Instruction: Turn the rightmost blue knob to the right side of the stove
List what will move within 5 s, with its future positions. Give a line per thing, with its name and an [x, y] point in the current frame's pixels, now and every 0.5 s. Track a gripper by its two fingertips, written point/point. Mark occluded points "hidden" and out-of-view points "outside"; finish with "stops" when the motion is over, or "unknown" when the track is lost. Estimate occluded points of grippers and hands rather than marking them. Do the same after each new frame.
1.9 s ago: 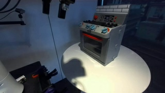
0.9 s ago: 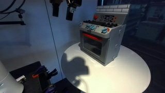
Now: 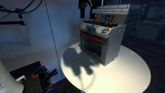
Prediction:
gripper: [91, 19]/[83, 18] [99, 20]/[92, 19] [100, 20]/[93, 20] [104, 21]/[97, 19] [105, 26]/[100, 21] [106, 27]/[101, 21] [105, 29]/[101, 23] [104, 31]/[100, 24] [104, 31]/[101, 24] [104, 31]/[102, 27] [105, 31]/[103, 27]

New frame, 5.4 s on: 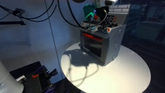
gripper: [105, 30]/[104, 29] [105, 30]/[105, 29] [105, 30]/[104, 29] [104, 30]/[104, 29] [104, 30]/[104, 29] [104, 30]/[104, 29] [100, 31]/[103, 26] [96, 31]/[100, 23] [90, 32]/[93, 25] [88, 32]/[89, 25] [91, 33]/[90, 28]

